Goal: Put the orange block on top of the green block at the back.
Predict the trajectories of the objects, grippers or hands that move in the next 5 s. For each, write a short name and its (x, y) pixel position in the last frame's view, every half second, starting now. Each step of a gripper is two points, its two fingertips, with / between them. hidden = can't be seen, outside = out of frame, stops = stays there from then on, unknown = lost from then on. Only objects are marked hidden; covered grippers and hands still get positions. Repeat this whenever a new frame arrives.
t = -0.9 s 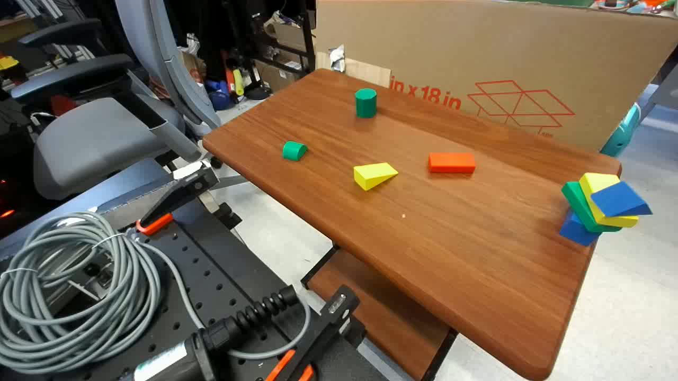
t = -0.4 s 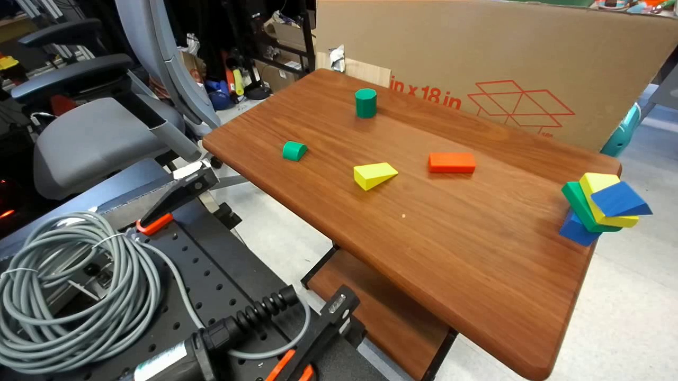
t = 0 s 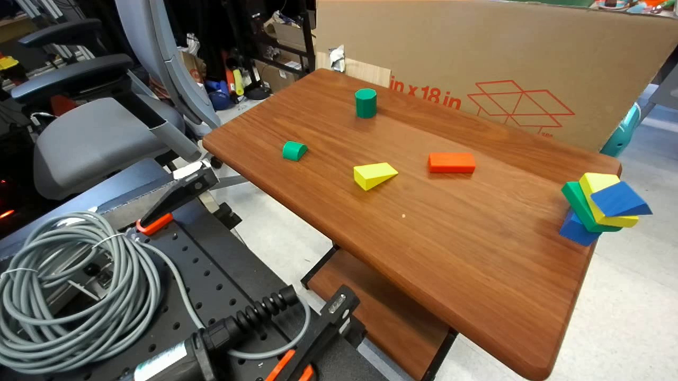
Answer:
orange rectangular block: (451, 163) (451, 163) (451, 163) (451, 163) (451, 163) (451, 163) (451, 163) (451, 163) (451, 163) (453, 167) (433, 132)
gripper: outside outside outside outside outside (493, 21)/outside (496, 104)/(475, 68) (459, 150)/(441, 120) (465, 180)/(447, 151) (461, 193)/(445, 171) (467, 161)/(457, 152)

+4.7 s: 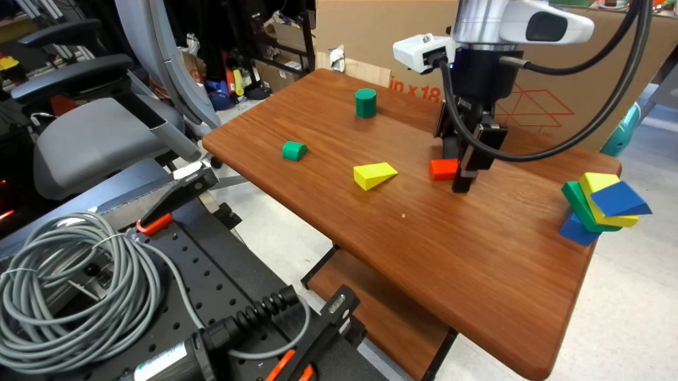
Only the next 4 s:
orange rectangular block: (453, 169) (423, 114) (392, 59) (370, 35) (370, 63) (372, 77) (372, 84) (369, 88) (365, 89)
gripper: (460, 191)/(446, 174) (476, 124)/(465, 116) (428, 14)/(414, 10) (375, 45)/(363, 41) (380, 72)/(368, 68) (380, 83)/(368, 80) (383, 89)/(372, 87) (375, 93)/(364, 92) (374, 91)/(357, 90)

